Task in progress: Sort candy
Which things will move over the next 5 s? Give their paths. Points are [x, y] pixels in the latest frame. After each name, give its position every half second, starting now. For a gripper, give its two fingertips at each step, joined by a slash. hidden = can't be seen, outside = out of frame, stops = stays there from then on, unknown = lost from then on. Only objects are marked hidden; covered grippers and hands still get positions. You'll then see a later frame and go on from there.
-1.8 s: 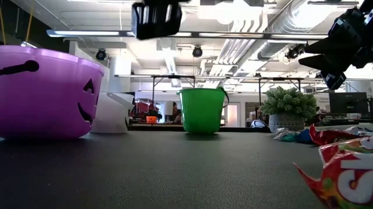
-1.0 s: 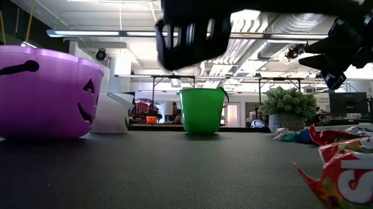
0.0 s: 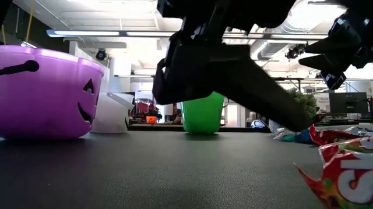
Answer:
red Skittles packet: [349, 175] [368, 167] hidden hidden hidden hidden hidden [309, 45] [221, 33] [133, 20] [115, 50]
left gripper: [304, 126]/[372, 29] [345, 170]/[372, 119] [365, 169]/[372, 146] [371, 174]/[372, 155] [372, 190]/[372, 161] [372, 206]/[372, 171] [361, 165]/[362, 154] [295, 44]/[301, 39] [210, 33]/[215, 29] [126, 21]/[129, 19] [109, 49]/[112, 47]

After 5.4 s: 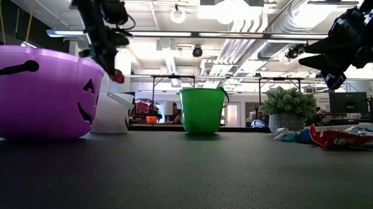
left gripper: [111, 76]/[115, 74] [111, 82]/[115, 80] [109, 82]/[118, 80] [149, 60]/[156, 49] [165, 22]/[171, 19] [175, 0]/[181, 0] outside outside outside [160, 12]/[155, 7] [171, 10]/[166, 6]
right gripper: [298, 61]/[304, 49] [298, 61]/[304, 49] [298, 61]/[304, 49] [298, 61]/[304, 49] [298, 61]/[304, 49] [298, 61]/[304, 49] [298, 61]/[304, 49] [297, 59]/[302, 48] [292, 56]/[297, 45] [290, 53]/[294, 41] [289, 50]/[293, 38]

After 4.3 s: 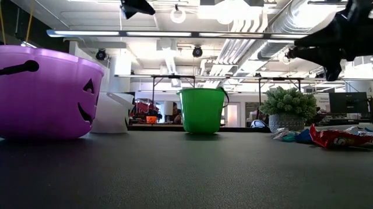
red Skittles packet: [340, 138] [340, 138] [340, 138] [340, 138] [340, 138] [340, 138] [340, 138] [340, 138] [340, 138] [336, 138] [331, 139]
silver and blue wrapped candy: [359, 132] [359, 132] [359, 132] [359, 132] [359, 132] [359, 132] [359, 132] [359, 133] [359, 134] [357, 129] [334, 117]
left gripper: [155, 13]/[150, 7] [166, 11]/[162, 6] [178, 9]/[173, 6] [183, 3]/[178, 2] [173, 0]/[169, 0] [153, 5]/[151, 0] [146, 13]/[145, 4] [145, 12]/[142, 9] stops
right gripper: [290, 53]/[294, 43] [289, 51]/[293, 39] [289, 49]/[293, 35] [310, 51]/[308, 39] [349, 76]/[340, 67] [369, 98]/[359, 92] [372, 113]/[369, 109] [372, 128]/[369, 126] [372, 138]/[365, 136] [365, 132]/[360, 131] [337, 117]/[332, 116]

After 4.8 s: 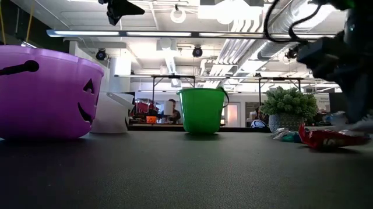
silver and blue wrapped candy: [353, 123] [305, 108] [258, 93] [210, 78] hidden hidden hidden hidden hidden hidden hidden
left gripper: [145, 12]/[141, 9] [143, 15]/[142, 9] [142, 18]/[143, 9] [141, 20]/[144, 9] [141, 18]/[143, 6] [142, 17]/[143, 4] [143, 11]/[140, 6] [141, 2]/[138, 1] stops
right gripper: [357, 123]/[351, 122] [308, 108]/[303, 107] [258, 93]/[255, 91] [209, 78]/[206, 75] [232, 74]/[228, 68] [254, 70]/[250, 60] [310, 84]/[306, 81] [331, 108]/[317, 110] [348, 122]/[330, 125] [358, 132]/[339, 131] [361, 137]/[350, 135]

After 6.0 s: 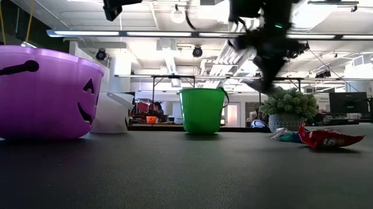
silver and blue wrapped candy: [259, 87] [222, 77] [200, 71] hidden hidden hidden hidden hidden hidden hidden hidden
blue wrapped candy: [307, 136] [307, 136] [307, 136] [307, 136] [307, 136] [307, 136] [309, 136] [308, 132] [268, 85] [214, 45] [198, 57]
right gripper: [266, 91]/[263, 89] [225, 81]/[222, 79] [206, 77]/[202, 74] [238, 70]/[233, 67] [298, 83]/[291, 82] [333, 121]/[322, 120] [325, 131]/[314, 131] [316, 133]/[309, 132] [270, 88]/[267, 87] [215, 49]/[212, 46] [198, 60]/[195, 58]

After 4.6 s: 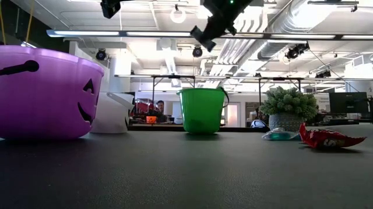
blue wrapped candy: [203, 38] [198, 57] hidden hidden hidden hidden hidden hidden hidden hidden hidden
blue and white wrapped candy: [313, 136] [313, 136] [313, 136] [313, 136] [313, 136] [314, 136] [316, 135] [319, 134] [312, 127] [266, 93] [219, 58]
left gripper: [138, 0]/[135, 0] [140, 0]/[137, 0] [140, 0]/[138, 0] [140, 2]/[137, 0] [139, 1]/[136, 0] [140, 1]/[137, 0] [150, 1]/[147, 0] [161, 1]/[157, 0] [167, 1]/[163, 0] [156, 0]/[152, 0] [145, 0]/[141, 0]
right gripper: [204, 42]/[201, 39] [199, 62]/[195, 59] [209, 69]/[203, 64] [243, 72]/[238, 64] [289, 81]/[280, 81] [325, 92]/[315, 97] [326, 108]/[317, 111] [327, 123]/[319, 124] [318, 129]/[311, 128] [267, 94]/[262, 92] [216, 60]/[213, 57]

